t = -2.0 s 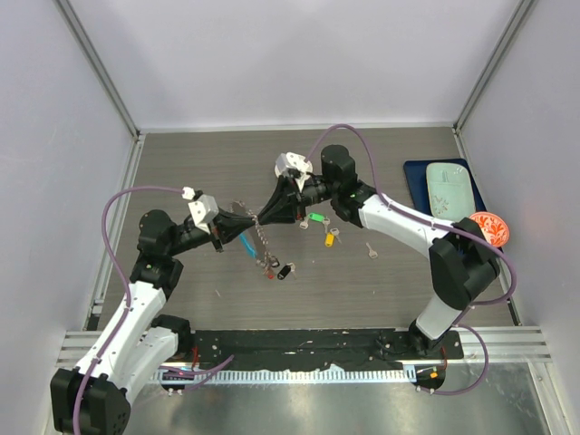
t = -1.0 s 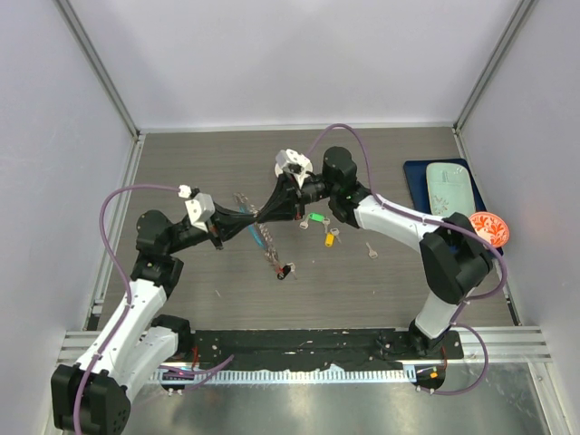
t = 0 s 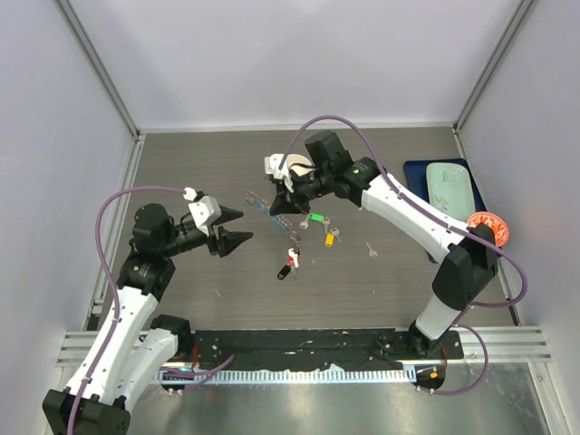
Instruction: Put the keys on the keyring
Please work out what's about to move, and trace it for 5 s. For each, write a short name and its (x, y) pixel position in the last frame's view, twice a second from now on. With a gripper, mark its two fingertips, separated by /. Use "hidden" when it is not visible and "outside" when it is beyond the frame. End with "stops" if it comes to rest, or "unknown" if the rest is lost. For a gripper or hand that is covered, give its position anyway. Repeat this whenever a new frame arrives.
large keyring with blue handle: (272, 217) (268, 225) (266, 227) (268, 227) (270, 227) (269, 227) (269, 227) (266, 229) (266, 228) (264, 231) (262, 235)
key with red tag: (294, 259) (282, 258) (277, 255) (284, 258) (290, 261) (291, 260) (289, 259) (287, 259) (285, 261) (286, 263) (286, 266)
key with black tag: (296, 253) (296, 250) (289, 252) (292, 256) (294, 259) (293, 259) (290, 259) (288, 260) (284, 260) stops
robot's left gripper: (243, 214)/(252, 233) (249, 220)/(253, 232) (258, 224)/(260, 230) (262, 223)/(264, 229) (252, 215)/(258, 226) (259, 221)/(264, 234) (262, 223)/(265, 234) (261, 222)/(264, 234) (259, 221)/(262, 230) (261, 224)/(263, 230) (260, 227)/(260, 227)
robot's right gripper: (270, 213)/(270, 212) (268, 221)/(268, 221) (267, 224)/(267, 224) stops

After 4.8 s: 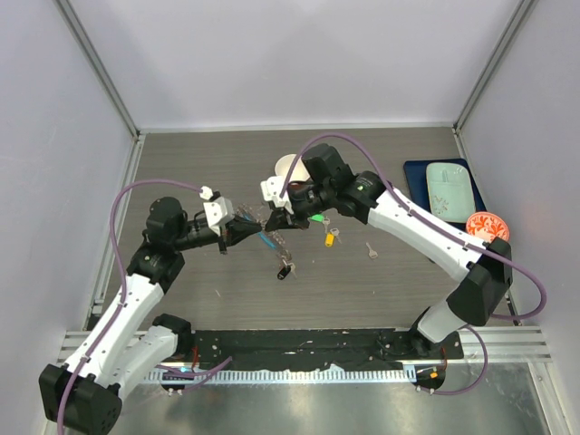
large keyring with blue handle: (264, 234) (258, 237) (259, 234) (259, 231) (261, 229) (262, 225) (265, 214) (267, 204) (271, 202) (275, 217) (276, 229)
key with red tag: (286, 265) (284, 269) (280, 267) (277, 266) (270, 265) (264, 262) (268, 253) (272, 243) (267, 241) (250, 253) (279, 262)
key with black tag: (286, 263) (281, 269) (277, 266) (272, 263) (267, 263) (263, 261) (266, 250) (268, 239) (265, 233) (256, 239) (279, 258)
robot's left gripper: (261, 227)/(261, 228) (254, 226)/(254, 226) (250, 223)/(250, 223) (252, 221)/(252, 222) (255, 219)/(255, 220) (257, 220)/(257, 220) (259, 221)/(259, 221) (254, 218)/(259, 225) (229, 207)/(244, 220) (233, 205)/(251, 224) (256, 204)/(265, 226)
robot's right gripper: (265, 228)/(265, 228) (270, 234)/(268, 222) (286, 233)/(292, 221) (279, 221)/(284, 211) (266, 228)/(269, 221) (263, 226)/(265, 219) (261, 223)/(262, 219) (262, 221)/(262, 221) (280, 177)/(280, 176) (279, 199)/(279, 199) (277, 217)/(277, 217)

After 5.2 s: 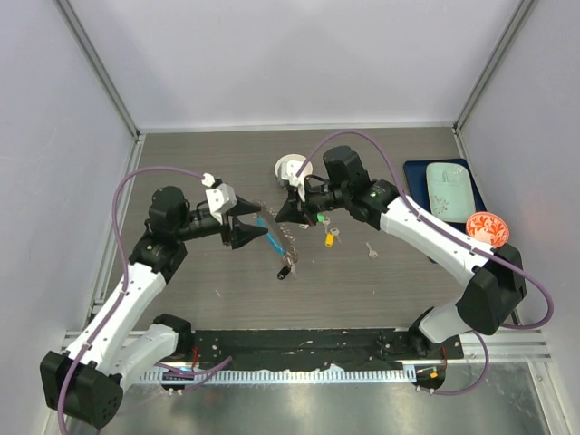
large keyring with blue handle: (276, 234) (275, 227) (277, 228) (274, 229) (274, 230) (274, 230) (266, 236) (254, 240) (259, 245) (261, 245) (264, 250)
key with red tag: (290, 265) (283, 263) (279, 268) (280, 269) (278, 270) (281, 272) (286, 266) (274, 273) (275, 276) (277, 277) (283, 278)
key with black tag: (287, 266) (279, 263) (274, 265) (275, 267) (273, 267) (272, 267) (283, 265) (269, 273) (272, 277) (273, 279) (279, 281)
robot's left gripper: (261, 209)/(267, 229) (266, 218)/(268, 227) (268, 219)/(271, 227) (270, 221)/(271, 226) (270, 222)/(271, 226) (270, 225)/(270, 225) (262, 226)/(262, 226) (253, 233)/(253, 233) (258, 239)/(258, 239) (260, 240)/(260, 240) (262, 243)/(262, 243)
robot's right gripper: (276, 219)/(276, 219) (275, 220)/(275, 220) (274, 222)/(274, 222) (272, 224)/(272, 223) (272, 224)/(272, 224) (270, 228)/(270, 221) (283, 225)/(294, 199) (294, 230)/(313, 212) (276, 235)/(288, 213) (270, 238)/(281, 217) (264, 224)/(278, 205)

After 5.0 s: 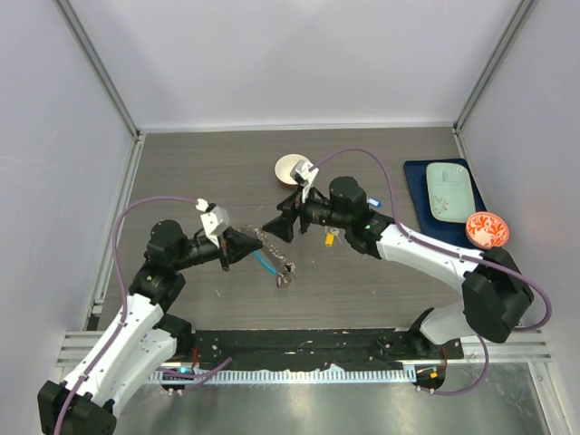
large keyring with blue handle: (264, 250) (261, 243) (266, 243) (276, 256) (280, 249) stops
key with red tag: (284, 278) (276, 277) (272, 285) (267, 291) (278, 263) stops
key with black tag: (279, 281) (272, 278) (262, 284) (259, 285) (251, 254) stops
key with black fob: (285, 271) (285, 271) (285, 271) (285, 271) (332, 277) (337, 278) stops
robot's left gripper: (261, 242)/(261, 242) (259, 239)/(259, 239) (259, 239)/(259, 239) (257, 237)/(257, 237) (253, 233)/(254, 233) (214, 213)/(241, 227) (191, 221)/(224, 224) (182, 225)/(215, 224) stops
robot's right gripper: (265, 226)/(278, 206) (272, 215)/(290, 199) (263, 230)/(275, 209) (270, 219)/(287, 207) (275, 218)/(291, 206) (285, 239)/(301, 228) (288, 241)/(307, 232) (269, 230)/(284, 220) (263, 236)/(269, 229) (263, 233)/(268, 227) (263, 229)/(266, 225)

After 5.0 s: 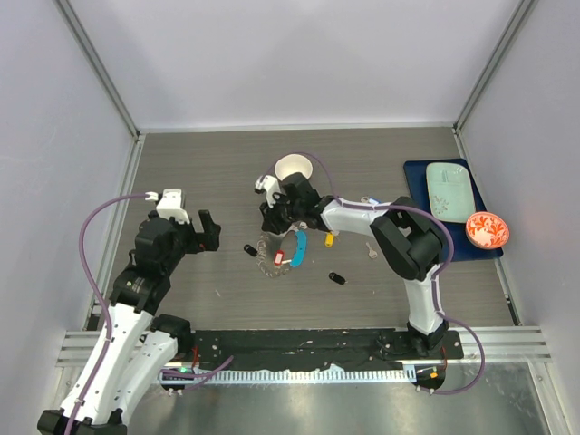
large keyring with blue handle: (281, 248) (280, 248) (279, 248) (279, 248) (278, 248) (278, 250) (280, 255) (280, 257) (281, 259) (275, 253) (257, 238)
key with red tag: (279, 259) (278, 259) (278, 259) (278, 259) (278, 259) (279, 261) (283, 267) (284, 269) (285, 270) (286, 270) (260, 272)
key with black tag: (250, 250) (249, 250) (249, 251) (249, 251) (249, 252) (249, 255) (251, 267) (253, 270) (254, 273) (254, 274) (248, 272)
robot's left gripper: (185, 226)/(218, 226) (186, 226)/(218, 226) (186, 226)/(219, 226) (187, 226)/(219, 226) (187, 226)/(219, 227) (187, 226)/(219, 227) (187, 225)/(219, 226) (187, 225)/(219, 226) (188, 225)/(220, 227) (193, 219)/(225, 227) (214, 209)/(237, 222)
robot's right gripper: (263, 229)/(266, 225) (264, 236)/(266, 233) (262, 238)/(265, 234) (259, 235)/(261, 232) (258, 238)/(260, 233) (257, 239)/(258, 237) (259, 244)/(259, 244) (259, 249)/(259, 248) (259, 250)/(259, 250) (256, 238)/(256, 238) (259, 223)/(259, 223)

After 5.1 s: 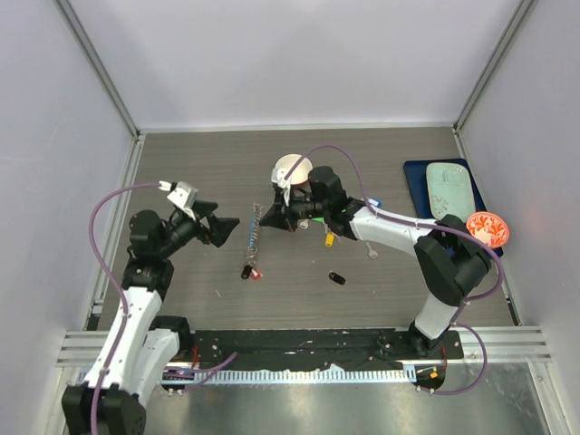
large keyring with blue handle: (254, 236) (262, 236) (259, 235) (259, 236) (260, 237) (251, 234) (246, 245) (250, 259) (253, 263) stops
key with red tag: (255, 273) (258, 273) (255, 270) (257, 273) (261, 271) (251, 267) (249, 275) (254, 285) stops
key with black tag: (246, 272) (250, 270) (252, 270) (263, 274) (268, 274) (259, 270) (258, 280) (264, 291) stops
robot's left gripper: (217, 205)/(238, 219) (241, 213)/(247, 228) (249, 221)/(251, 228) (255, 223)/(256, 228) (258, 225)/(258, 226) (250, 222)/(250, 222) (245, 243)/(245, 243) (248, 250)/(248, 250) (254, 256)/(254, 256) stops
robot's right gripper: (260, 223)/(260, 223) (263, 221)/(263, 221) (261, 223)/(261, 223) (260, 223)/(260, 223) (260, 224)/(260, 224) (261, 226)/(262, 220) (264, 231)/(267, 218) (259, 254)/(257, 239) (259, 261)/(257, 251) (256, 261)/(255, 255) (255, 255)/(255, 255)

